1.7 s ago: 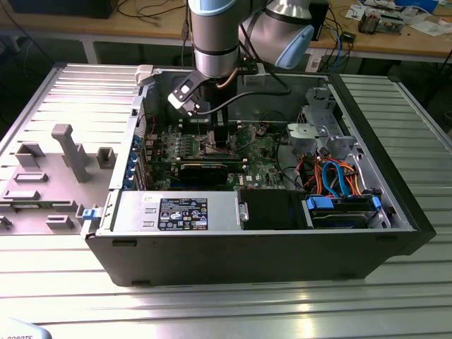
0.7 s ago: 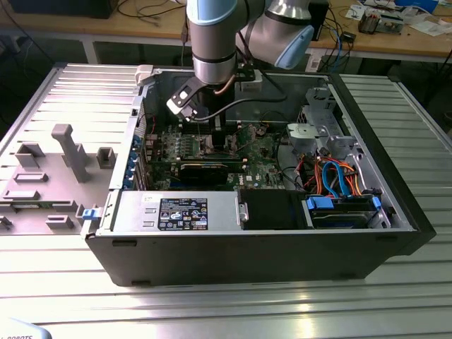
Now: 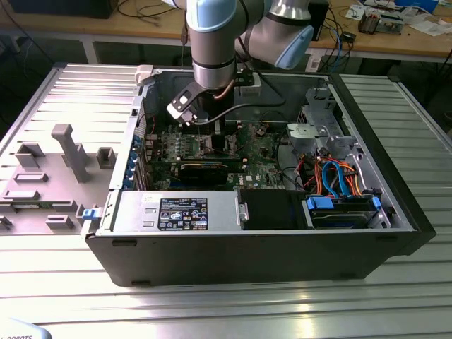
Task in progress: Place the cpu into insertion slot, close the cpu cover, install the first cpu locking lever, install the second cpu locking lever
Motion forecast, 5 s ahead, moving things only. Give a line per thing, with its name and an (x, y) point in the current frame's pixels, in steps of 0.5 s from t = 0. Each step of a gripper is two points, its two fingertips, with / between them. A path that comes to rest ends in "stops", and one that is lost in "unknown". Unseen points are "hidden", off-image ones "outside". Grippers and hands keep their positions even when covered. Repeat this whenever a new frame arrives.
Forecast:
gripper: (219, 153)/(218, 140) (218, 154)/(218, 140) (219, 154)/(218, 140) (219, 155)/(217, 138) (219, 155)/(217, 137) (218, 154)/(217, 137) (219, 148)/(218, 129) (219, 146)/(218, 132) (219, 144)/(218, 136) (218, 140)/(218, 139) (218, 140)/(218, 140)

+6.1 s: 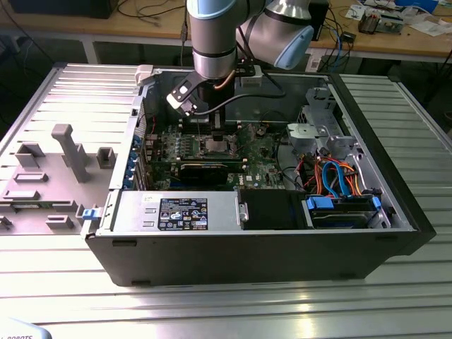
gripper: (218, 140)/(218, 139) (216, 139)/(216, 139) (216, 134)/(216, 134) (216, 132)/(216, 132) (216, 132)/(216, 132) (216, 131)/(216, 131) stops

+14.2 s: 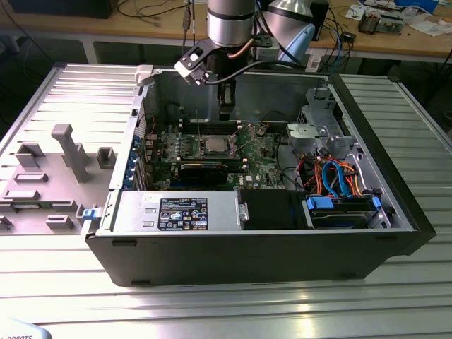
gripper: (224, 120)/(224, 119) (224, 120)/(224, 119) (225, 120)/(225, 119) (228, 120)/(228, 119) (230, 120)/(230, 119) (231, 120)/(231, 119) (231, 120)/(231, 119) (232, 120)/(232, 119) (234, 120)/(234, 120) (241, 120)/(241, 120) (242, 120)/(242, 120)

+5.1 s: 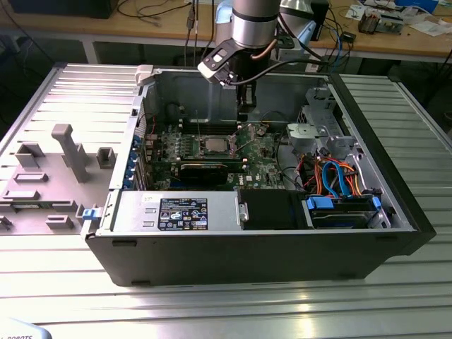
gripper: (242, 120)/(242, 120) (242, 120)/(242, 120) (244, 120)/(244, 120) (247, 120)/(247, 120) (249, 120)/(249, 120) (249, 120)/(249, 120) (250, 120)/(250, 120) (251, 120)/(251, 120) stops

